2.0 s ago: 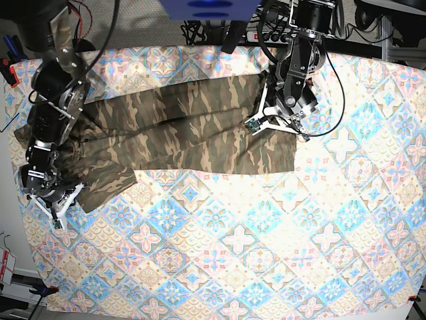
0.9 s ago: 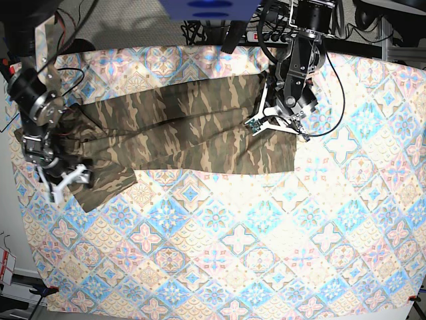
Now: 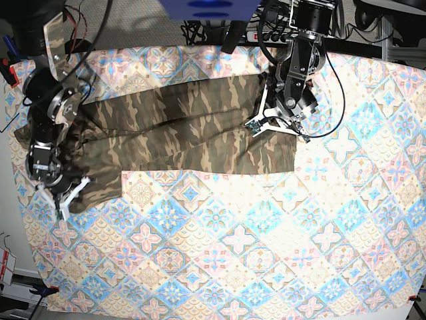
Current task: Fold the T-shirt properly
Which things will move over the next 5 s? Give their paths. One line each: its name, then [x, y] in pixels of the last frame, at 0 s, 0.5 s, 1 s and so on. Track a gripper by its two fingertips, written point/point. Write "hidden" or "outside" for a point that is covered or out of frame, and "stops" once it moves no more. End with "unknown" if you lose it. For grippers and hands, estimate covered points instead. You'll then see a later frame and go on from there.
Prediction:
camouflage T-shirt: [162, 135] [153, 144] [148, 159] [154, 148] [158, 136] [157, 130] stops
robot's right gripper: [79, 193]/[78, 194] [93, 244]/[92, 245] [83, 280]/[81, 281] [46, 234]/[44, 234] [23, 190]/[21, 190] [4, 136]/[3, 136] [14, 142]/[12, 142] [47, 148]/[46, 148] [68, 149]/[66, 149] [61, 160]/[43, 170] [47, 198]/[22, 208]

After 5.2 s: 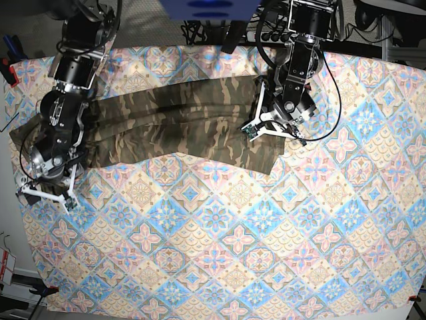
camouflage T-shirt: [156, 128] [158, 128] [161, 127] stops
robot's left gripper: [277, 115]/[277, 115] [279, 115]/[279, 114] [283, 114]/[282, 113] [291, 128]/[290, 127] [295, 111]/[286, 102] [317, 132]/[304, 127] [329, 102]/[310, 97] [325, 137]/[307, 132] [302, 104]/[287, 100] [274, 108]/[259, 103] [249, 108]/[248, 108]
robot's right gripper: [56, 178]/[33, 191] [59, 150]/[37, 165] [50, 179]/[26, 192] [47, 163]/[21, 170] [56, 153]/[31, 161] [60, 149]/[35, 157] [68, 144]/[44, 155] [71, 139]/[47, 150] stops

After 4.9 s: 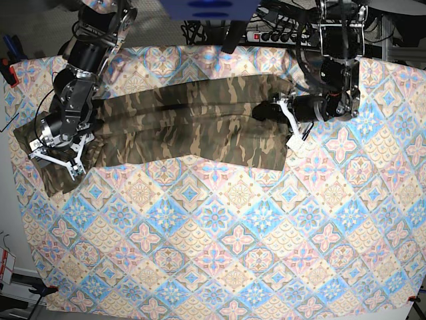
camouflage T-shirt: [163, 127] [171, 133] [210, 142] [210, 143] [188, 148] [166, 142] [164, 142] [163, 141] stops
robot's left gripper: [249, 108]/[244, 107] [278, 131]/[276, 130] [306, 146]/[305, 146] [312, 157]/[310, 156] [246, 174]/[244, 173] [193, 131]/[191, 129] [177, 140]/[176, 139] [176, 154]/[161, 139] [133, 158]/[123, 137] [131, 190]/[121, 166] [199, 165]/[191, 153]
robot's right gripper: [71, 138]/[47, 149] [70, 140]/[46, 151] [67, 162]/[41, 170] [69, 158]/[43, 166] [62, 153]/[36, 159] [56, 148]/[30, 153] [55, 147]/[29, 152] [57, 146]/[29, 151] [58, 146]/[27, 152] stops

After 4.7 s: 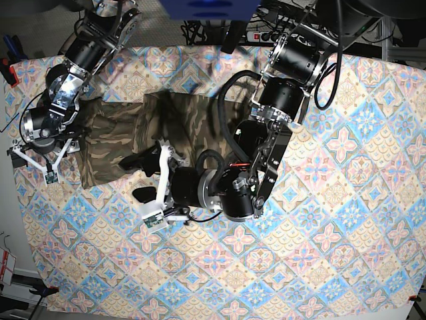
robot's left gripper: [136, 189]/[125, 164] [189, 140]/[188, 139] [193, 131]/[192, 131] [178, 131]/[177, 131] [165, 133]/[165, 133] [136, 144]/[136, 143] [142, 171]/[142, 170] [210, 191]/[209, 190] [219, 182]/[218, 182] [218, 183]/[218, 182] [233, 179]/[232, 178]
robot's right gripper: [58, 147]/[26, 153] [58, 147]/[26, 153] [58, 146]/[27, 152] [57, 145]/[26, 151] [53, 142]/[21, 147] [53, 142]/[22, 146] [52, 144]/[20, 146] [51, 148]/[23, 140] [66, 147]/[47, 133] [84, 144]/[66, 131] [118, 131]/[95, 124]

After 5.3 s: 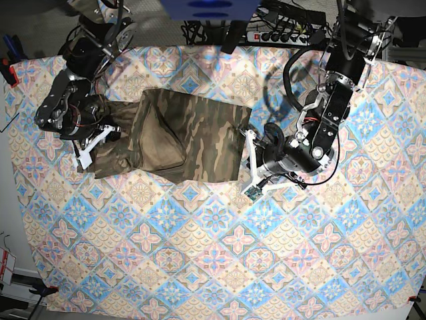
camouflage T-shirt: [165, 137] [145, 145] [144, 154] [150, 153] [158, 148] [166, 149] [168, 153] [171, 150] [174, 148] stops
robot's left gripper: [243, 164]/[242, 163] [237, 151]/[237, 151] [220, 137]/[219, 137] [208, 148]/[207, 147] [198, 148]/[198, 148] [199, 146]/[199, 146] [237, 178]/[236, 178] [240, 182]/[240, 182] [203, 174]/[202, 174] [190, 162]/[189, 161] [169, 170]/[169, 170]
robot's right gripper: [121, 122]/[116, 122] [80, 160]/[77, 160] [106, 161]/[103, 162] [111, 164]/[108, 166] [155, 159]/[152, 162] [179, 129]/[163, 144] [205, 137]/[194, 153] [236, 142]/[229, 160] [169, 172]/[167, 174] [149, 137]/[148, 139] [122, 169]/[120, 170]

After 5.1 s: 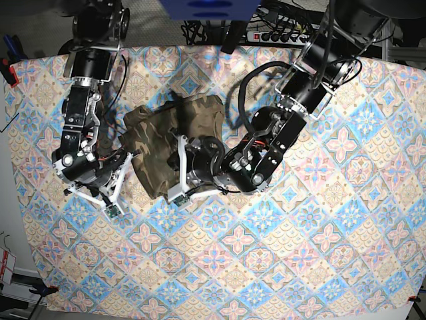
camouflage T-shirt: [176, 146] [177, 148] [175, 151] [177, 155] [180, 161] [180, 164] stops
robot's left gripper: [167, 159]/[167, 159] [164, 103]/[164, 103] [178, 103]/[177, 103] [205, 145]/[204, 144] [204, 171]/[204, 171] [197, 188]/[197, 188] [209, 203]/[208, 203] [246, 171]/[246, 170] [286, 139]/[285, 138] [291, 106]/[290, 106] [290, 41]/[289, 41]
robot's right gripper: [112, 175]/[110, 176] [132, 190]/[131, 192] [141, 179]/[139, 180] [120, 152]/[118, 153] [142, 137]/[141, 138] [145, 126]/[143, 127] [85, 155]/[83, 156] [69, 135]/[67, 135] [66, 97]/[64, 96] [62, 61]/[61, 60] [65, 24]/[64, 23]

